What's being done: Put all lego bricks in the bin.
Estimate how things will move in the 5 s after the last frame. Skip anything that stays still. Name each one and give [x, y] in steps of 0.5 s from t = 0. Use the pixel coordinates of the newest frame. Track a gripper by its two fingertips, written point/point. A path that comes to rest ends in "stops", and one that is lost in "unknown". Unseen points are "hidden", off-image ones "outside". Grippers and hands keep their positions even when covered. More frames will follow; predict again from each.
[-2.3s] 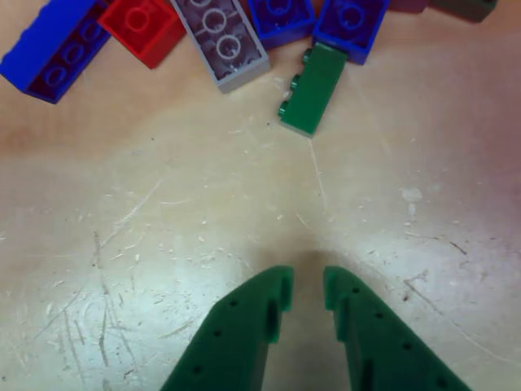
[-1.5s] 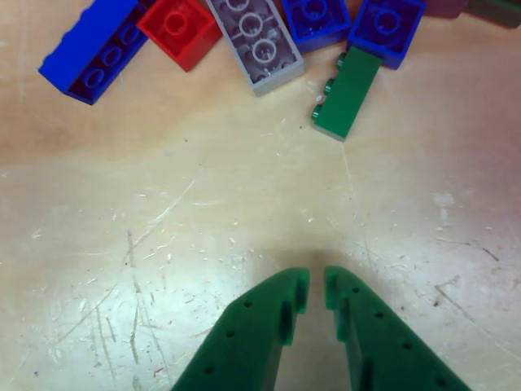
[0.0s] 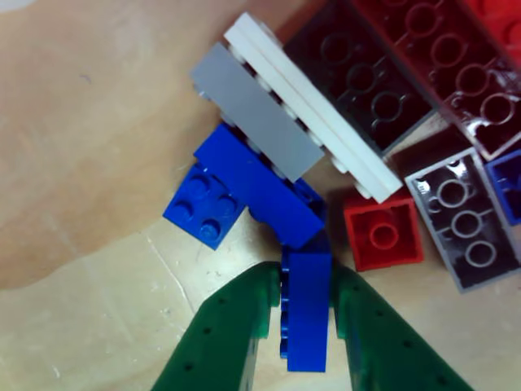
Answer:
blue 2x4 brick: [306, 306] [318, 212] [331, 118] hidden hidden hidden hidden [405, 188] [384, 179] hidden hidden
blue 2x2 brick: [204, 206] [235, 275] [266, 344] [255, 215] [244, 239] [260, 281] [286, 266] [296, 260] [343, 194] hidden hidden
blue 2x4 brick: [260, 187] [260, 242] [260, 297] [241, 146] [248, 155] [298, 204] [309, 180] [279, 303] [236, 389] [264, 245] [297, 171]
light gray 2x4 brick: [256, 113] [278, 201] [301, 289] [308, 160] [345, 179] [383, 261] [399, 232] [345, 323] [286, 389] [328, 282] [364, 232]
light gray 2x4 brick: [466, 220] hidden hidden [413, 244] [451, 309] [448, 389] [464, 382] hidden hidden [430, 364] [426, 375]
red 2x2 brick: [383, 232] hidden hidden [367, 243] [392, 296] [376, 389] [404, 356] hidden hidden hidden [357, 387]
white 2x6 plate: [312, 108] [319, 198] [327, 288] [340, 164] [389, 194] [420, 289] [437, 256] [372, 332] [309, 389] [359, 297] [396, 257]
black 2x4 brick: [359, 75] hidden hidden [369, 153] [430, 186] [460, 279] [482, 256] [404, 334] [331, 389] [389, 298] [430, 265]
green 1x3 brick: hidden hidden hidden [472, 272] [498, 344] hidden hidden hidden hidden hidden hidden
blue 2x2 brick: hidden hidden [476, 362] [501, 230] hidden hidden hidden hidden hidden [519, 387] hidden
blue 2x2 brick: [519, 184] [485, 259] [450, 335] [453, 225] [505, 296] [498, 389] [514, 385] hidden hidden [485, 364] hidden
brown 2x6 brick: [446, 51] [424, 156] [403, 262] [416, 147] [493, 189] [513, 300] [519, 272] hidden [358, 389] [435, 309] [481, 290]
red 2x4 brick: [513, 12] [474, 127] [434, 241] [458, 130] hidden hidden hidden hidden hidden [519, 261] [519, 298]
small black brick: hidden hidden [431, 261] [482, 100] hidden hidden hidden hidden hidden hidden hidden
dark gray 2x6 brick: hidden hidden [477, 292] [519, 145] hidden hidden hidden [484, 389] [475, 389] hidden hidden
small light gray brick: hidden hidden [499, 252] hidden hidden hidden hidden hidden [491, 389] hidden hidden
green gripper: [275, 264]/[335, 267] [198, 268]/[334, 268] [122, 272]/[333, 268] [169, 263]/[331, 267] [180, 263]/[331, 268] [199, 262]/[330, 268] [241, 263]/[331, 267] [257, 263]/[332, 267] [137, 273]/[331, 267] [75, 276]/[331, 266] [90, 272]/[330, 266]

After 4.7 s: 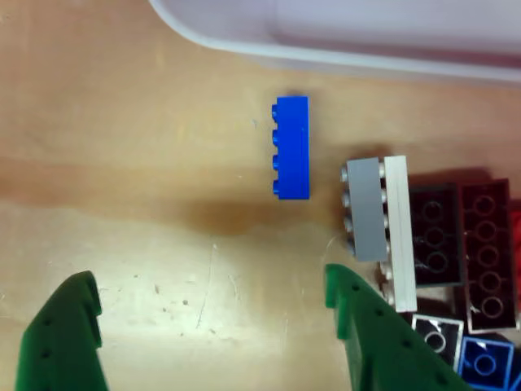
blue 2x4 brick: hidden hidden hidden hidden hidden hidden hidden [390, 328] [415, 197] hidden hidden
blue 2x2 brick: hidden hidden hidden hidden hidden hidden hidden [404, 307] [417, 245] hidden hidden
blue 2x4 brick: [291, 147] [301, 187] [257, 157] [201, 210] [199, 213] [198, 283] [257, 267] [258, 267] [277, 171] hidden hidden
light gray 2x4 brick: [365, 209] [363, 247] [332, 212] [271, 213] [270, 219] [272, 292] [306, 277] [306, 277] [279, 197] hidden hidden
light gray 2x4 brick: [430, 364] [423, 383] hidden hidden hidden hidden hidden hidden hidden hidden [312, 181]
red 2x2 brick: hidden [357, 387] [343, 387] hidden hidden hidden hidden hidden hidden hidden [237, 164]
white 2x6 plate: [398, 234] [395, 273] [382, 242] [389, 254] [389, 257] [405, 322] [462, 258] hidden [335, 368] [332, 158] [298, 12]
black 2x4 brick: [434, 235] [428, 284] [427, 259] [444, 294] [445, 299] [462, 367] [516, 282] hidden hidden hidden [350, 14]
blue 2x2 brick: [519, 387] hidden hidden hidden hidden hidden hidden hidden hidden hidden [446, 191]
blue 2x2 brick: [485, 364] hidden hidden hidden hidden hidden hidden hidden hidden hidden [375, 169]
brown 2x6 brick: [487, 255] [478, 313] [491, 289] [510, 330] [510, 342] [519, 389] hidden hidden hidden hidden [409, 20]
red 2x4 brick: [519, 261] [519, 323] hidden hidden hidden hidden hidden hidden [452, 383] [481, 164] [470, 20]
dark gray 2x6 brick: hidden hidden hidden hidden hidden hidden hidden hidden [513, 389] [518, 216] [500, 97]
green gripper: [87, 273]/[331, 266] [91, 271]/[330, 266] [102, 270]/[331, 264] [150, 263]/[331, 264] [104, 270]/[331, 266] [144, 264]/[331, 265] [227, 262]/[335, 266] [230, 262]/[333, 267] [73, 281]/[330, 267] [52, 282]/[330, 266] [92, 275]/[331, 266]

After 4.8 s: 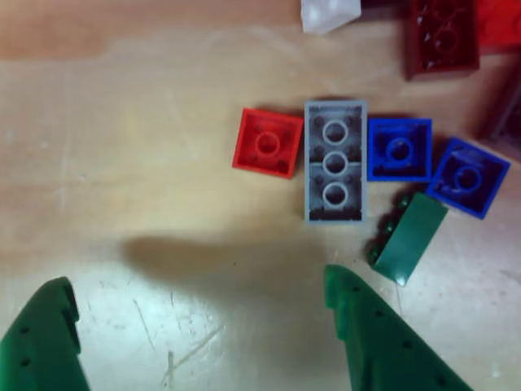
blue 2x4 brick: hidden hidden hidden hidden [358, 180] [395, 116] hidden hidden hidden hidden [399, 153]
blue 2x2 brick: hidden hidden hidden hidden [353, 244] [388, 187] hidden hidden hidden hidden [397, 219]
blue 2x4 brick: hidden hidden hidden hidden [219, 154] [245, 91] hidden hidden hidden hidden [256, 136]
light gray 2x4 brick: hidden hidden hidden hidden [207, 185] [234, 125] hidden hidden hidden hidden [248, 169]
light gray 2x4 brick: [335, 161] [276, 211] [242, 245] [296, 223] [297, 212] [302, 154] hidden hidden hidden hidden [312, 193]
red 2x2 brick: [268, 143] [191, 194] [144, 237] [204, 248] hidden hidden [288, 173] [251, 234] [255, 277] [295, 285] [317, 239]
white 2x6 plate: [330, 0] [251, 29] [199, 61] [244, 151] [263, 380] [297, 326] [332, 4] [303, 48] [304, 79] [325, 208] [317, 348]
black 2x4 brick: [383, 0] [301, 34] [245, 69] [283, 160] [291, 381] [331, 330] [383, 4] [355, 54] [356, 91] [366, 217] [348, 348]
green 1x3 brick: [408, 238] [345, 315] [304, 375] [340, 371] hidden hidden [433, 299] hidden hidden [452, 389] hidden
blue 2x2 brick: [468, 178] [412, 211] [386, 246] [460, 284] hidden hidden hidden hidden [519, 330] hidden hidden
blue 2x2 brick: [400, 150] [339, 198] [319, 229] [435, 201] hidden hidden [519, 130] [517, 195] [517, 230] [519, 224] hidden
green 2x2 brick: hidden hidden [466, 239] [519, 265] hidden hidden hidden hidden hidden hidden hidden
brown 2x6 brick: [442, 0] [361, 49] [311, 89] [368, 150] [357, 375] [411, 314] [497, 4] [469, 51] [466, 83] [488, 88] hidden
red 2x4 brick: [503, 0] [420, 51] [367, 86] [419, 64] hidden [438, 285] hidden hidden [515, 40] [495, 174] [455, 318]
small black brick: hidden hidden [405, 66] [444, 101] [421, 330] [460, 260] hidden hidden hidden hidden [473, 291]
dark gray 2x6 brick: [519, 86] [469, 113] [441, 139] [498, 156] hidden [511, 354] hidden hidden hidden hidden [518, 354]
green gripper: [64, 279]/[331, 266] [134, 270]/[331, 266] [204, 262]/[331, 266] [257, 263]/[332, 266] [222, 267]/[332, 266] [43, 284]/[331, 266] [116, 268]/[330, 266] [154, 263]/[330, 265] [208, 262]/[332, 265] [256, 263]/[333, 266] [195, 268]/[332, 267]

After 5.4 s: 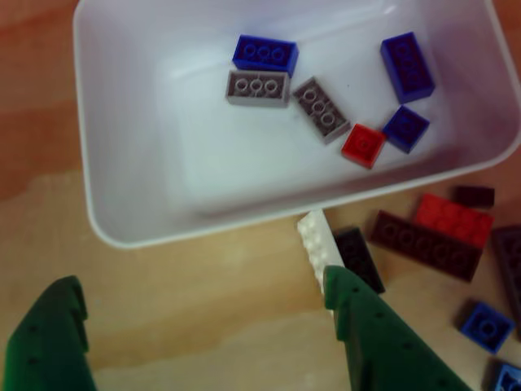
blue 2x4 brick: [407, 68] hidden hidden hidden hidden [390, 248] [338, 218] hidden hidden hidden hidden
blue 2x2 brick: [405, 129] hidden hidden hidden hidden [389, 308] [335, 283] hidden hidden hidden hidden
blue 2x4 brick: [265, 55] hidden hidden hidden hidden [256, 226] [185, 211] hidden hidden hidden hidden
light gray 2x4 brick: [257, 88] hidden hidden hidden hidden [247, 257] [179, 248] hidden hidden hidden hidden
light gray 2x4 brick: [321, 110] hidden hidden hidden hidden hidden [243, 276] hidden hidden hidden hidden
red 2x2 brick: [363, 146] hidden hidden hidden hidden [348, 323] [297, 309] hidden hidden hidden hidden
white 2x6 plate: [325, 261] [245, 92] [198, 118] [207, 166] [226, 210] [245, 254] [229, 214] hidden hidden hidden hidden
black 2x4 brick: [357, 262] [289, 97] [249, 132] [257, 180] [275, 221] [293, 262] [301, 257] hidden hidden hidden hidden
green 1x3 brick: hidden [358, 389] hidden hidden hidden hidden hidden [330, 156] [257, 142] [274, 186] [292, 230]
blue 2x2 brick: [511, 384] [492, 293] [469, 369] hidden hidden hidden hidden [439, 60] [361, 18] hidden hidden
blue 2x2 brick: [487, 327] [470, 203] [440, 268] hidden hidden hidden hidden [427, 0] hidden hidden hidden
green 2x2 brick: hidden hidden hidden hidden hidden hidden hidden [509, 33] [462, 0] hidden hidden
brown 2x6 brick: [425, 246] [395, 76] [365, 121] hidden hidden hidden hidden hidden hidden hidden hidden
red 2x4 brick: [453, 221] [450, 40] [423, 88] hidden hidden hidden hidden hidden hidden hidden hidden
small black brick: [474, 196] hidden [456, 81] [460, 163] [466, 264] [471, 366] [436, 362] hidden hidden hidden hidden
dark gray 2x6 brick: [519, 281] [519, 145] [509, 213] hidden hidden hidden hidden [501, 0] hidden hidden hidden
green gripper: [73, 278]/[330, 267] [113, 268]/[331, 266] [99, 271]/[331, 266] [131, 269]/[332, 266] [175, 265]/[333, 266] [219, 261]/[334, 266] [63, 280]/[331, 266] [124, 269]/[331, 269] [157, 265]/[331, 268] [199, 265]/[331, 267] [241, 264]/[331, 267]

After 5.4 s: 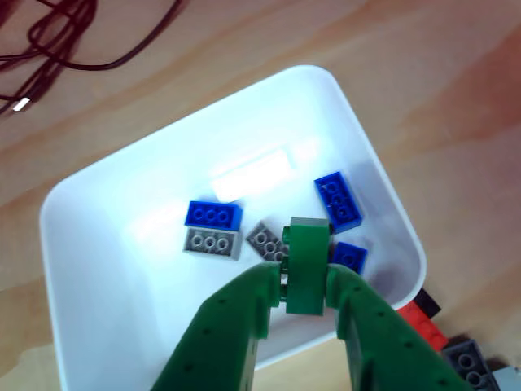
blue 2x4 brick: [338, 202] [276, 153] hidden hidden hidden hidden hidden [322, 176] hidden hidden hidden
blue 2x2 brick: [348, 259] [278, 218] hidden hidden hidden hidden [192, 51] [326, 195] [309, 24] hidden [11, 15]
blue 2x4 brick: [213, 216] [124, 184] hidden hidden hidden hidden hidden [179, 172] [168, 4] hidden hidden
light gray 2x4 brick: [212, 243] [125, 218] hidden hidden hidden hidden [37, 75] [183, 203] [171, 34] hidden hidden
light gray 2x4 brick: [272, 248] [190, 221] hidden hidden hidden hidden [89, 70] [242, 203] [232, 35] hidden hidden
red 2x2 brick: [324, 292] [250, 256] hidden hidden hidden hidden [163, 100] [299, 234] [282, 64] hidden [0, 69]
white 2x6 plate: [252, 175] [165, 128] hidden hidden hidden hidden hidden [217, 159] hidden hidden hidden
black 2x4 brick: hidden [237, 217] hidden hidden hidden hidden [142, 57] [286, 196] [274, 26] hidden hidden
green 1x3 brick: [306, 266] [310, 242] hidden hidden hidden hidden [234, 59] [357, 216] [340, 46] hidden hidden
blue 2x2 brick: hidden hidden [364, 105] [237, 220] [227, 247] [264, 275] [298, 283] [312, 230] hidden hidden hidden
blue 2x2 brick: hidden hidden [317, 31] [187, 145] [213, 167] [291, 197] [353, 222] hidden [410, 203] [278, 226] [263, 277]
green 2x2 brick: hidden hidden [451, 54] [332, 156] [378, 178] [435, 201] [480, 220] hidden [504, 208] [421, 227] [420, 273]
brown 2x6 brick: hidden [366, 350] hidden [108, 35] [127, 47] [213, 98] [314, 184] [433, 317] [358, 131] [192, 122] [163, 169]
red 2x4 brick: [417, 324] [387, 301] hidden [127, 0] [146, 8] [224, 47] [316, 126] [428, 271] [365, 84] [196, 54] [167, 86]
small black brick: [424, 302] [391, 274] hidden hidden hidden hidden [325, 90] [436, 240] [378, 54] [219, 15] [182, 37]
dark gray 2x6 brick: [480, 387] [447, 293] [368, 12] [233, 63] [266, 77] [333, 118] [412, 195] [503, 326] [444, 148] [318, 141] [302, 165]
small light gray brick: [510, 383] [493, 364] hidden [277, 34] [316, 43] [376, 89] [424, 126] hidden [478, 130] [361, 115] [357, 156]
green gripper: [275, 264]/[331, 266] [128, 268]/[331, 267] [205, 261]/[330, 267] [191, 261]/[330, 266] [204, 262]/[331, 265] [234, 262]/[331, 265] [239, 262]/[331, 266] [157, 264]/[330, 267] [147, 266]/[330, 268] [176, 263]/[330, 266] [225, 262]/[331, 266]

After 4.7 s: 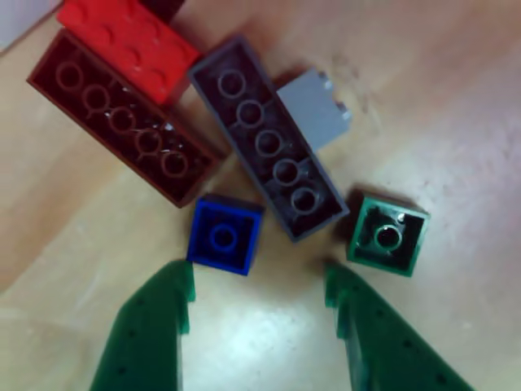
blue 2x4 brick: hidden hidden [210, 0] [361, 251] hidden hidden hidden hidden hidden [223, 84] [378, 181]
blue 2x2 brick: hidden [11, 15] [214, 63] hidden hidden hidden hidden hidden hidden [212, 140] [373, 242]
blue 2x4 brick: hidden hidden [57, 57] [220, 273] hidden hidden hidden hidden hidden [64, 90] [224, 181]
light gray 2x4 brick: hidden hidden [64, 94] [219, 305] hidden hidden hidden hidden hidden [62, 126] [217, 213]
light gray 2x4 brick: hidden hidden [128, 85] [278, 316] hidden hidden hidden hidden hidden [116, 132] [281, 215]
red 2x2 brick: hidden [0, 69] [190, 110] [329, 354] hidden hidden hidden hidden hidden [161, 174] [337, 283]
white 2x6 plate: hidden hidden [85, 0] [260, 225] hidden hidden hidden hidden hidden [105, 43] [274, 139]
black 2x4 brick: hidden hidden [169, 68] [320, 318] hidden hidden hidden hidden hidden [171, 128] [339, 226]
green 1x3 brick: hidden hidden [252, 80] [395, 336] hidden hidden hidden hidden hidden hidden [396, 274]
blue 2x2 brick: hidden hidden hidden [322, 215] hidden hidden hidden hidden hidden [189, 48] [346, 140]
blue 2x2 brick: [225, 235] [295, 305] [295, 305] [290, 291] hidden hidden hidden hidden hidden [174, 35] [333, 124]
green 2x2 brick: [388, 235] [449, 292] [503, 239] hidden hidden [392, 62] [276, 212] [283, 250] [290, 288] [270, 313] [210, 320]
brown 2x6 brick: [125, 119] [196, 189] [329, 173] hidden hidden hidden [107, 64] [151, 131] [196, 198] [284, 279] [440, 381]
red 2x4 brick: [129, 42] [203, 103] [333, 118] [484, 389] hidden hidden [146, 20] [184, 85] [222, 151] [309, 234] [472, 344]
small black brick: [155, 0] [214, 55] [339, 87] [482, 375] hidden hidden hidden hidden hidden [325, 206] [487, 318]
dark gray 2x6 brick: [268, 138] [332, 162] [421, 152] hidden hidden hidden [226, 87] [263, 148] [300, 208] [379, 284] [519, 383]
small light gray brick: [314, 109] [397, 174] [466, 155] hidden hidden hidden [272, 108] [307, 165] [342, 222] [363, 257] hidden
green gripper: [187, 262]/[331, 266] [257, 262]/[332, 266] [257, 263]/[331, 266] [215, 261]/[330, 266] [203, 261]/[330, 266] [191, 261]/[330, 266] [188, 262]/[330, 266] [215, 262]/[330, 266] [242, 262]/[331, 266] [214, 265]/[331, 266] [103, 271]/[330, 266]

